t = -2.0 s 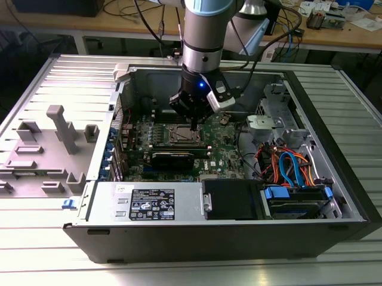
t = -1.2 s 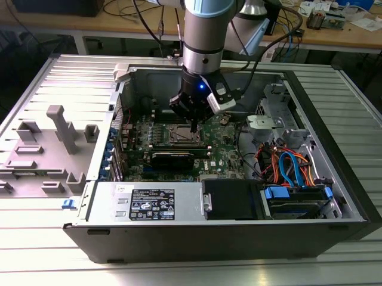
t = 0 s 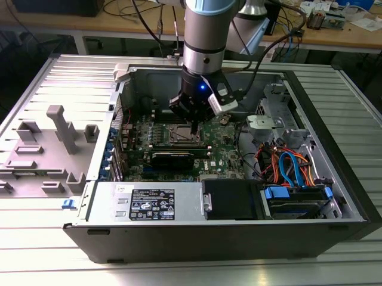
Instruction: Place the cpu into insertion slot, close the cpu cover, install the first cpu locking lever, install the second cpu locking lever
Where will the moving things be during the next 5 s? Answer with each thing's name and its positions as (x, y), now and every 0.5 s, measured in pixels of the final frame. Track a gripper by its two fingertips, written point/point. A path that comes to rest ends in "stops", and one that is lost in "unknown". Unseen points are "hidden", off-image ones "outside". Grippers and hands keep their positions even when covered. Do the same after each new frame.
gripper: (194, 130)/(194, 130) (194, 132)/(194, 132) (194, 132)/(194, 132) (194, 132)/(194, 132) (194, 133)/(193, 133) (191, 133)/(191, 133) (189, 134)/(189, 134) (187, 135)/(187, 135) (185, 135)/(185, 135) (180, 135)/(179, 135) (173, 136)/(172, 136)

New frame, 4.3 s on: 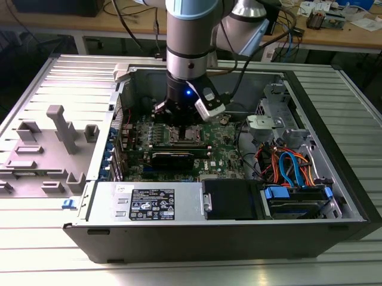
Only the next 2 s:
gripper: (182, 135)/(181, 135) (174, 136)/(174, 136) (172, 137)/(172, 137) stops

